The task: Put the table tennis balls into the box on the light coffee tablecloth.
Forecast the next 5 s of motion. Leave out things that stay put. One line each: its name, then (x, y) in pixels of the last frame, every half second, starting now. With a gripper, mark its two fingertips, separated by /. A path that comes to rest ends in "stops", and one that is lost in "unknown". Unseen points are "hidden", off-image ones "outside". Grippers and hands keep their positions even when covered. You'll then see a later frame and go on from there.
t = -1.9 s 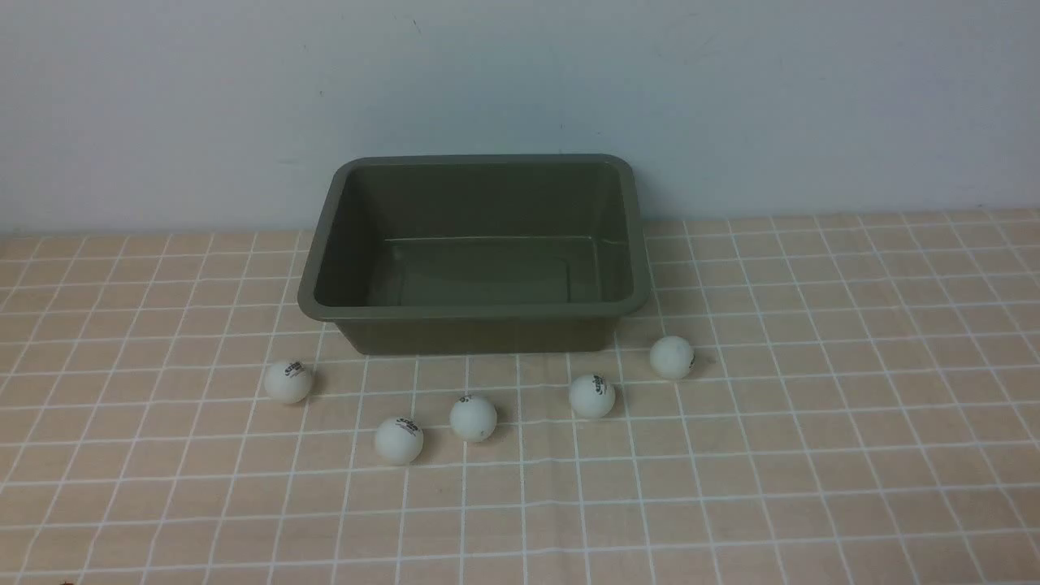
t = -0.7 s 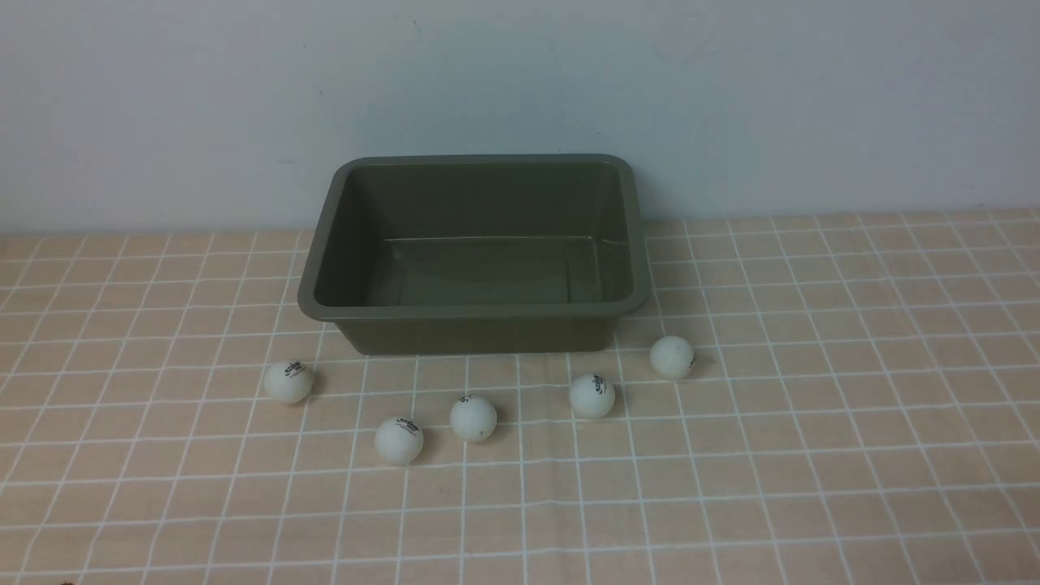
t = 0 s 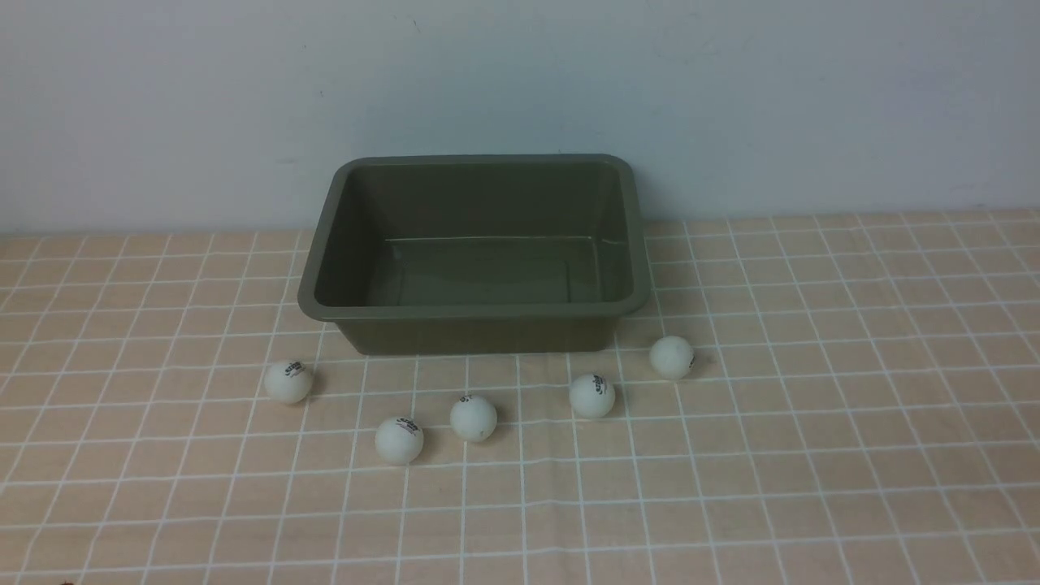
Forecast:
robot's left gripper: outside outside outside/(46, 540) outside (25, 454)/(82, 471) (46, 432)/(102, 455) (59, 427)/(113, 450) (68, 434)/(121, 459) stops
robot's right gripper: outside outside outside outside (933, 474)/(969, 440) (764, 334)/(784, 311) (652, 264)/(674, 248) (715, 213)/(738, 194) (715, 203)/(734, 188) (780, 124)/(798, 109) (720, 253)/(739, 236)

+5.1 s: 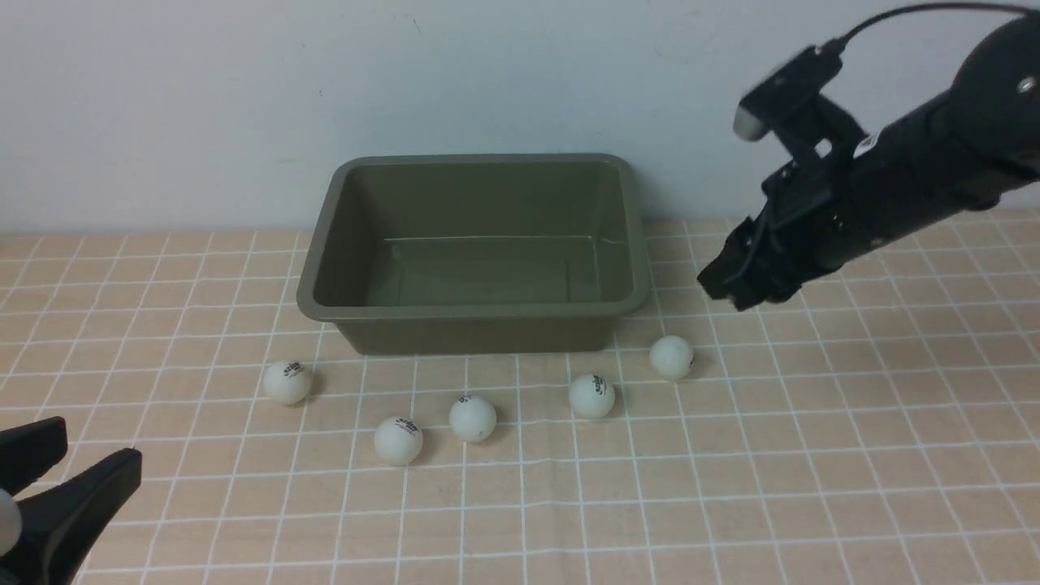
white table tennis ball: (671, 357) (671, 357) (671, 357) (643, 310) (614, 262) (582, 245) (584, 283) (576, 261) (578, 264) stops
white table tennis ball: (288, 382) (288, 382) (288, 382) (288, 382) (288, 382) (288, 382) (288, 382) (288, 382) (287, 382) (286, 382) (311, 366)
robot's left gripper: (73, 439)/(126, 464) (84, 453)/(135, 479) (90, 462)/(141, 488) (91, 463)/(141, 489) (91, 463)/(141, 489) (91, 463)/(141, 489) (101, 462)/(149, 480) (126, 354)/(168, 374) (210, 317)/(246, 338) (262, 354)/(292, 370) (281, 370)/(304, 381)
robot's right gripper: (711, 284)/(729, 268) (678, 350)/(714, 324) (668, 356)/(705, 331) (662, 362)/(689, 343) (713, 286)/(741, 270) (575, 247)/(598, 229) (573, 200)/(613, 167) (628, 60)/(679, 14) (638, 56)/(690, 10) (637, 66)/(688, 21) (637, 65)/(688, 20)

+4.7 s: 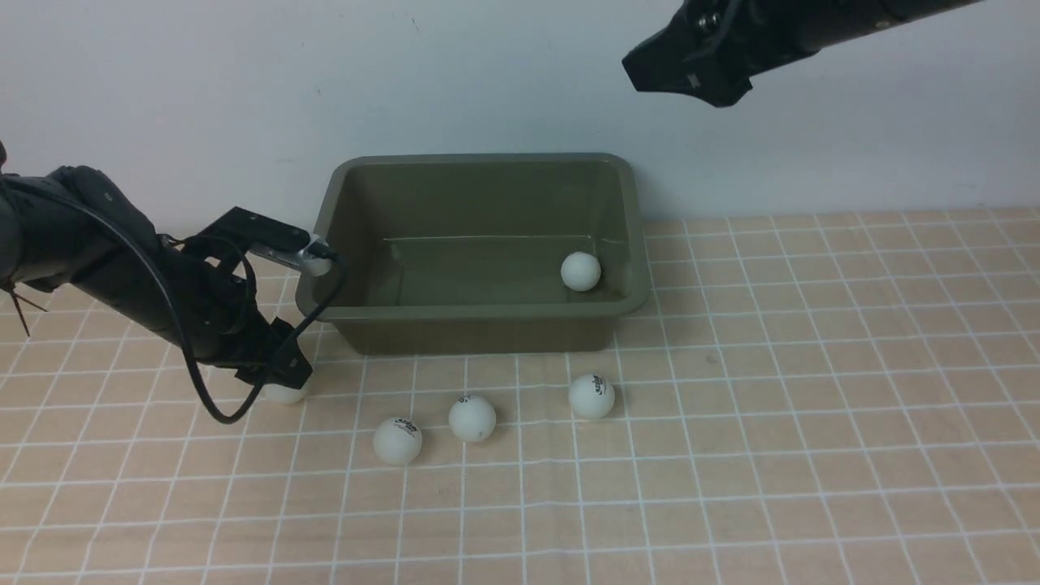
white table tennis ball: (284, 382) (334, 352) (383, 321) (435, 294) (491, 283) (528, 289) (528, 282) (523, 274) (505, 268) (494, 268) (494, 268)
white table tennis ball: (398, 440) (398, 440) (398, 440) (398, 440) (398, 440) (398, 440) hidden hidden hidden hidden (453, 280)
robot's left gripper: (273, 360)/(302, 375) (289, 341)/(310, 352) (359, 196)/(379, 210) (326, 97)/(357, 112) (283, 27)/(309, 44) (290, 395)/(314, 410) (365, 412)/(406, 436) (383, 423)/(419, 444) (412, 352)/(441, 369) (441, 222)/(468, 236) (466, 182)/(492, 191)

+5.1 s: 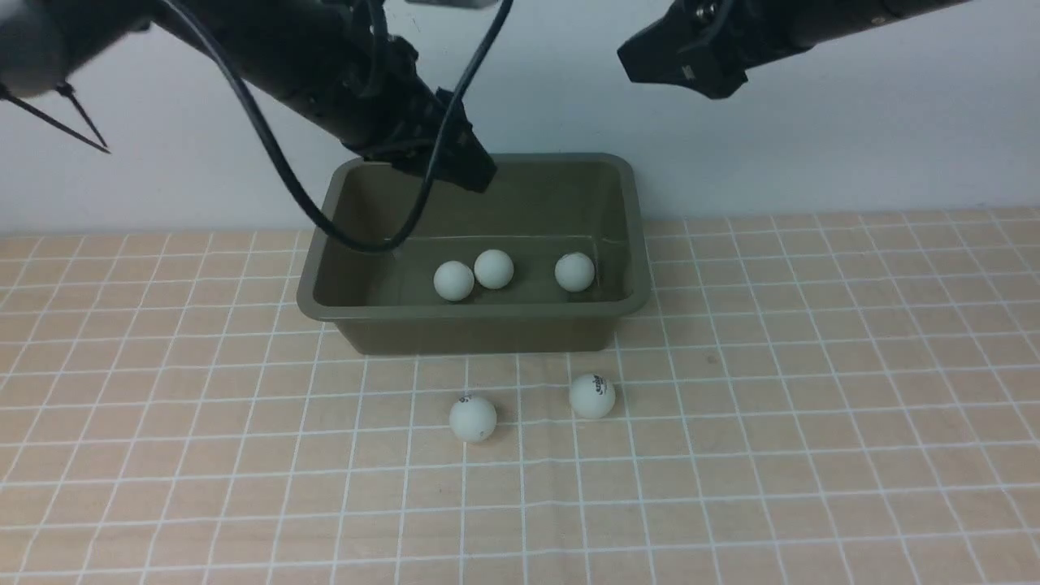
white table tennis ball: (453, 280) (452, 278) (459, 283) hidden hidden hidden hidden hidden (474, 297) stops
white table tennis ball: (473, 418) (473, 418) (473, 418) (472, 418) (471, 418) hidden hidden hidden (388, 294) (387, 291) (388, 280)
robot's left gripper: (467, 167)/(488, 175) (496, 202)/(505, 208) (421, 416)/(429, 424) (447, 363)/(487, 397) (473, 393)/(510, 425) (461, 394)/(490, 419) (471, 355)/(498, 377) (457, 211)/(487, 230) (369, 188)/(405, 207) (249, 7)/(312, 33) (181, 46)/(252, 72)
robot's right gripper: (632, 56)/(681, 15) (633, 52)/(681, 12) (632, 63)/(680, 22) (632, 64)/(679, 22) (632, 64)/(679, 22) (632, 64)/(679, 22) (633, 62)/(680, 18) (632, 50)/(680, 6) (630, 55)/(678, 11) (632, 54)/(679, 11) outside

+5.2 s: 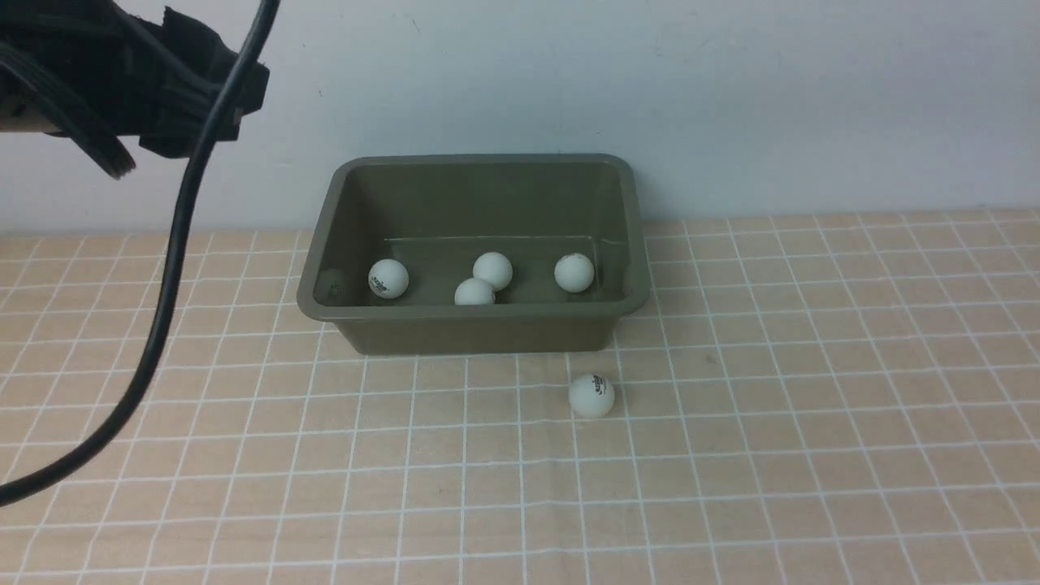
white table tennis ball: (591, 395) (591, 395) (591, 395) (591, 395) hidden hidden hidden (551, 223) (540, 310) (517, 317) (514, 315)
robot's right gripper: outside (744, 240)/(805, 214) (627, 345)/(678, 317) (592, 371)/(648, 349) (572, 398)/(626, 377) (571, 412)/(603, 399) (653, 322)/(686, 301) (550, 223)/(578, 202) (549, 181)/(591, 155) outside outside

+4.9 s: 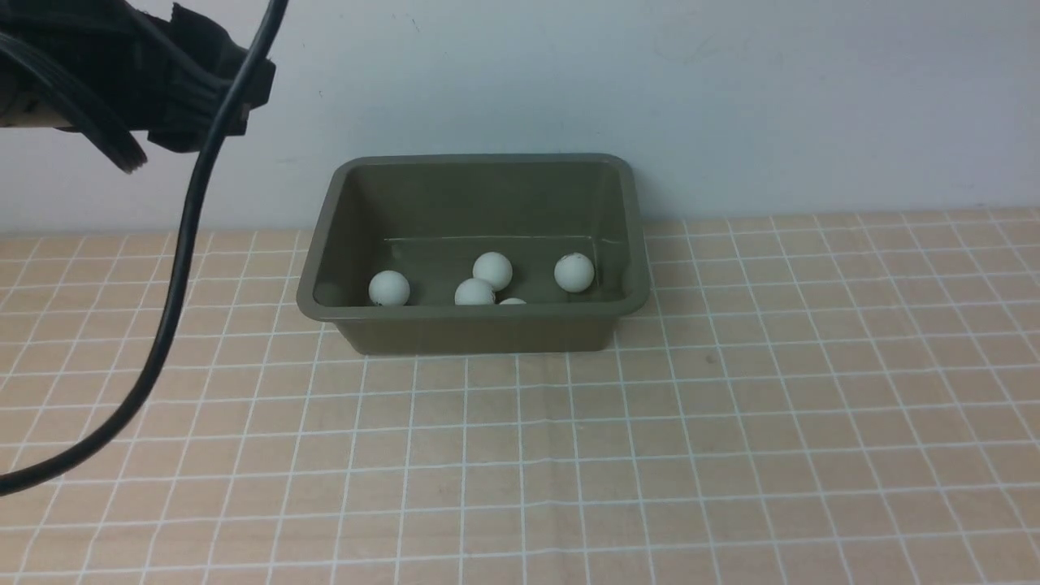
robot's left gripper: (191, 48)/(260, 76) (196, 46)/(265, 72) (197, 45)/(266, 71) (197, 44)/(266, 70) (197, 44)/(266, 70) (199, 58)/(267, 84) (205, 59)/(272, 83) (218, 70)/(285, 91) (219, 78)/(286, 99) (220, 88)/(286, 110) (225, 87)/(290, 110)
robot's right gripper: outside outside outside (1038, 473)/outside (1030, 497)/outside outside outside outside outside outside outside

